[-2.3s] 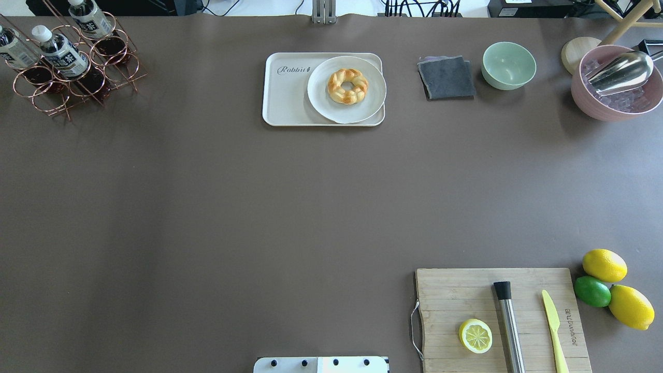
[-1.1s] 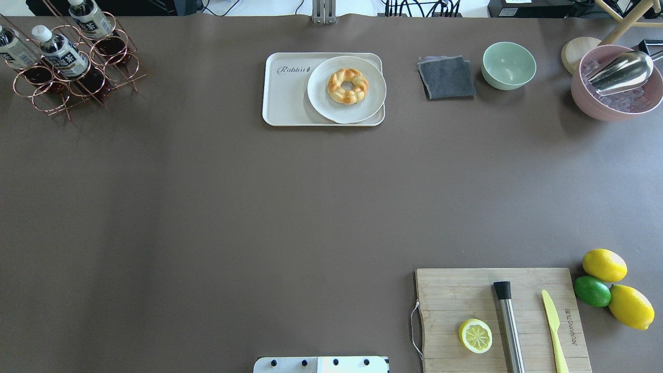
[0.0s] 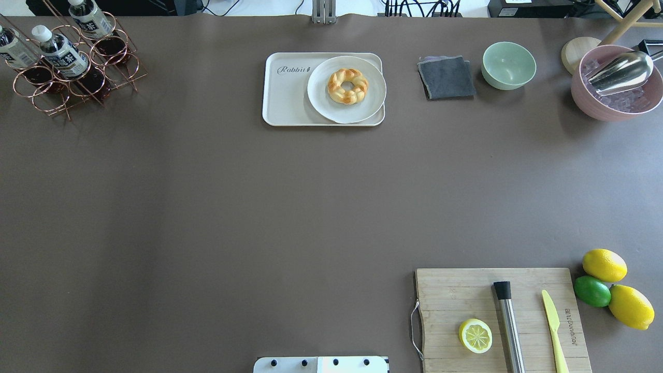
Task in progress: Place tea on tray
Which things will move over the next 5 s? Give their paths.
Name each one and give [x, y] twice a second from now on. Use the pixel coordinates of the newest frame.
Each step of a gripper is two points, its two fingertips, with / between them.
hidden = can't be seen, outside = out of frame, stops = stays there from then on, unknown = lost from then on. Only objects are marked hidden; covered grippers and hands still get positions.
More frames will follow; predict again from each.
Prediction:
robot's left gripper: outside outside outside outside outside outside outside outside outside/[35, 71] outside/[36, 51] [21, 39]/[62, 42]

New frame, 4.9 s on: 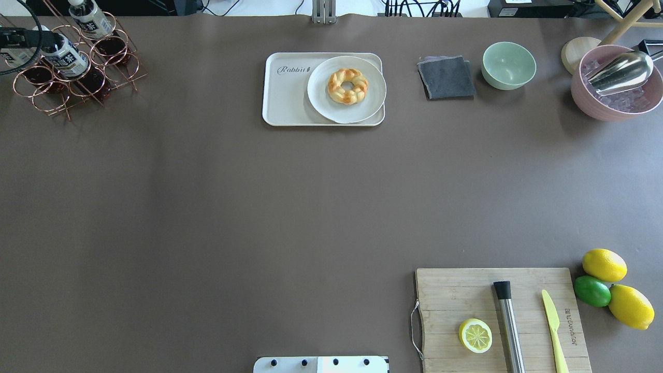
tea bottle with white cap: [73, 63] [73, 63] [73, 63] [73, 63] [73, 63] [73, 63] [72, 62] [61, 55] [51, 48] [37, 39] [28, 27]
robot's left gripper: [14, 37]/[56, 40] [37, 47]/[75, 52] [23, 41]/[64, 50] [13, 32]/[56, 41] [20, 27]/[60, 34] [32, 28]/[57, 32] [38, 29]/[53, 32] [19, 20]/[34, 22] [5, 9]/[20, 11] outside outside

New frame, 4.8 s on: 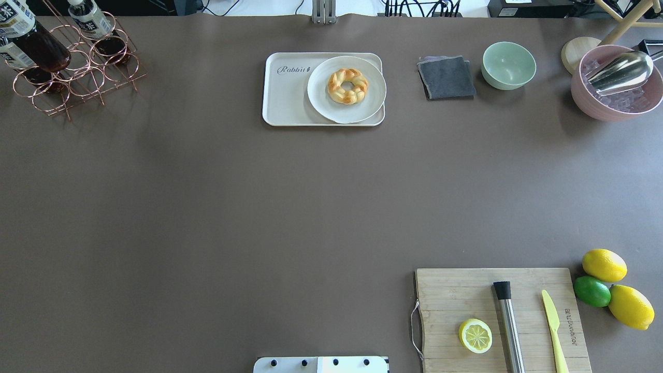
tea bottle with white cap: [28, 32] [28, 21] [79, 40] [137, 65] [196, 91] [256, 117] hidden hidden hidden hidden hidden
robot's left gripper: outside outside outside [101, 25]/[120, 22] [176, 57]/[195, 53] [233, 90]/[252, 86] [276, 114]/[295, 112] [312, 126]/[329, 125] [318, 148]/[335, 147] [330, 157]/[346, 156] [333, 159]/[349, 157]

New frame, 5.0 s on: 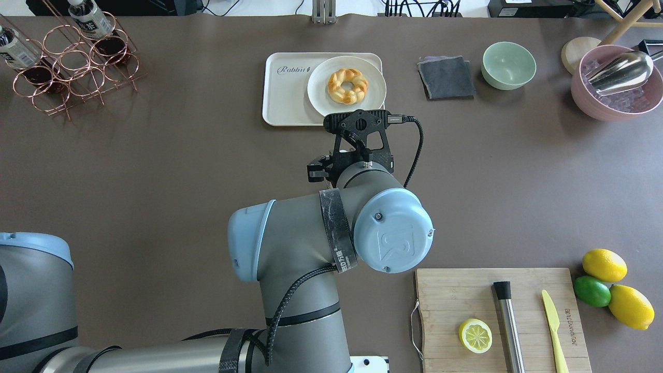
robot's left gripper: [333, 159]/[349, 158] [329, 160]/[346, 159] [316, 161]/[363, 158] [313, 144]/[363, 143] [259, 102]/[312, 103] [121, 42]/[180, 50] outside/[14, 14] outside outside outside outside
robot's right gripper: outside outside outside outside outside outside [590, 73]/[630, 72] [443, 79]/[487, 80] [373, 101]/[420, 102] [349, 126]/[399, 127] [325, 153]/[375, 159]

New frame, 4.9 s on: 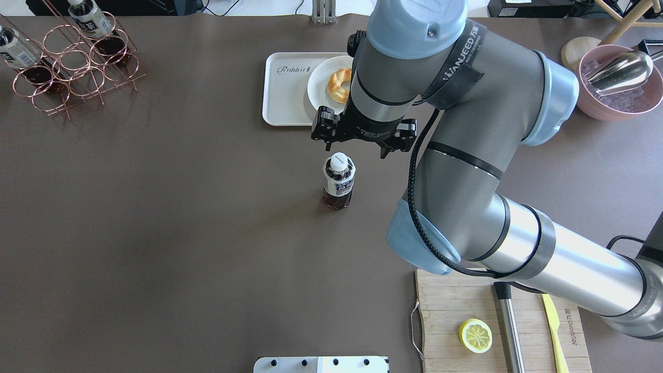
tea bottle with white cap: [338, 182] [338, 182] [338, 182] [338, 182] [338, 182] [338, 182] [338, 182] [340, 182] [335, 171] [324, 153] [315, 134]
robot's right gripper: [328, 149]/[378, 155] [318, 167]/[367, 173] [318, 172]/[366, 177] [312, 171]/[359, 176] [313, 166]/[359, 171] [315, 165]/[362, 170] [321, 165]/[360, 168] [330, 163]/[354, 165] [334, 154]/[351, 155] [322, 138]/[339, 139] [303, 103]/[320, 104]

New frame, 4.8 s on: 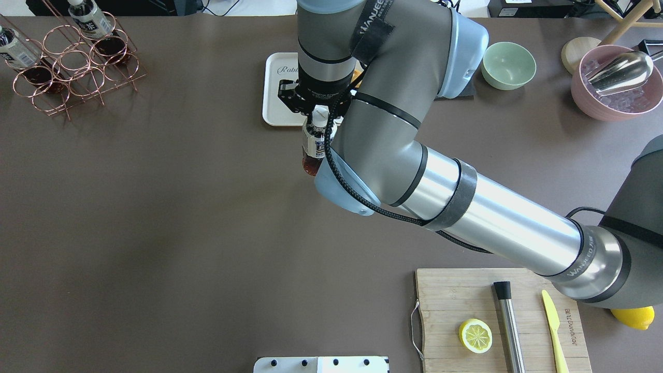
tea bottle with white cap: [318, 143] [312, 122] [305, 100] [299, 87] [293, 75] [288, 67] [288, 68] stops
robot's right gripper: [309, 120]/[326, 122] [296, 86]/[314, 87] [294, 66]/[311, 67] [278, 53]/[295, 54] [270, 43]/[286, 44] [275, 39]/[291, 39] [275, 42]/[290, 42] [271, 42]/[286, 42] [270, 42]/[285, 42] [267, 41]/[292, 41] [256, 33]/[298, 33]

